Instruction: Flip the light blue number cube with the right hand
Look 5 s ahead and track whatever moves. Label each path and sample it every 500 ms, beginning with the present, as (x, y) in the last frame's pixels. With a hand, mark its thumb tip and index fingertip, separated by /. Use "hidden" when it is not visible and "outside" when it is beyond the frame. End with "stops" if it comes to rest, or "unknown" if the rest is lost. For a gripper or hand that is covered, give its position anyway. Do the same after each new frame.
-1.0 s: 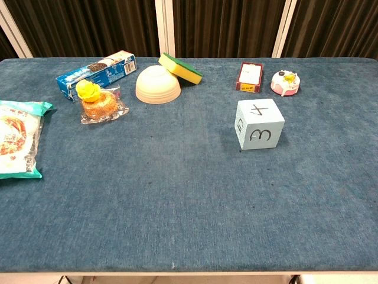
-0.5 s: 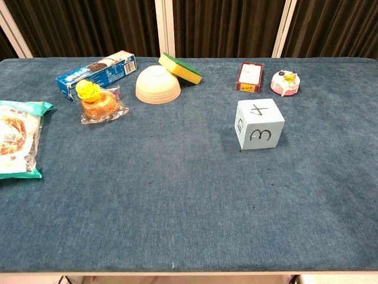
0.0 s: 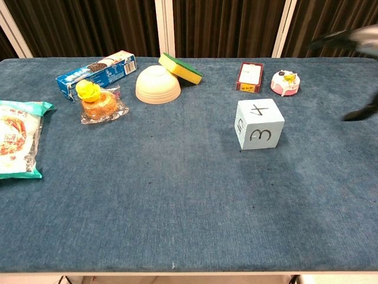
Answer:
light blue number cube: (259, 124) (259, 124) (259, 124) (255, 117) (258, 106) (262, 115) (264, 127) stops
right robot hand: (344, 119)/(308, 47) (261, 138)/(229, 85) (256, 141)/(233, 101) (246, 131)/(234, 100) (252, 111)/(246, 85) (260, 116)/(256, 89) (262, 135)/(257, 87) (274, 139)/(262, 78) (265, 138)/(252, 81) (259, 142)/(250, 100) (249, 140)/(245, 109)

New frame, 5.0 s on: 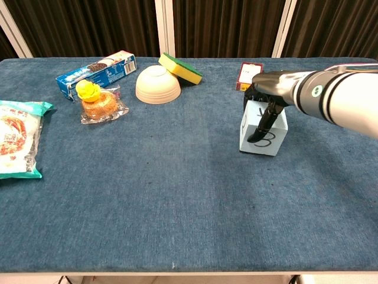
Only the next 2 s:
light blue number cube: (263, 127) (249, 104) (268, 111) (266, 120) (276, 126)
right robot hand: (249, 140)/(245, 109) (236, 113)/(232, 83) (261, 118)/(256, 89) (261, 127)/(257, 93) (271, 133)/(268, 82)

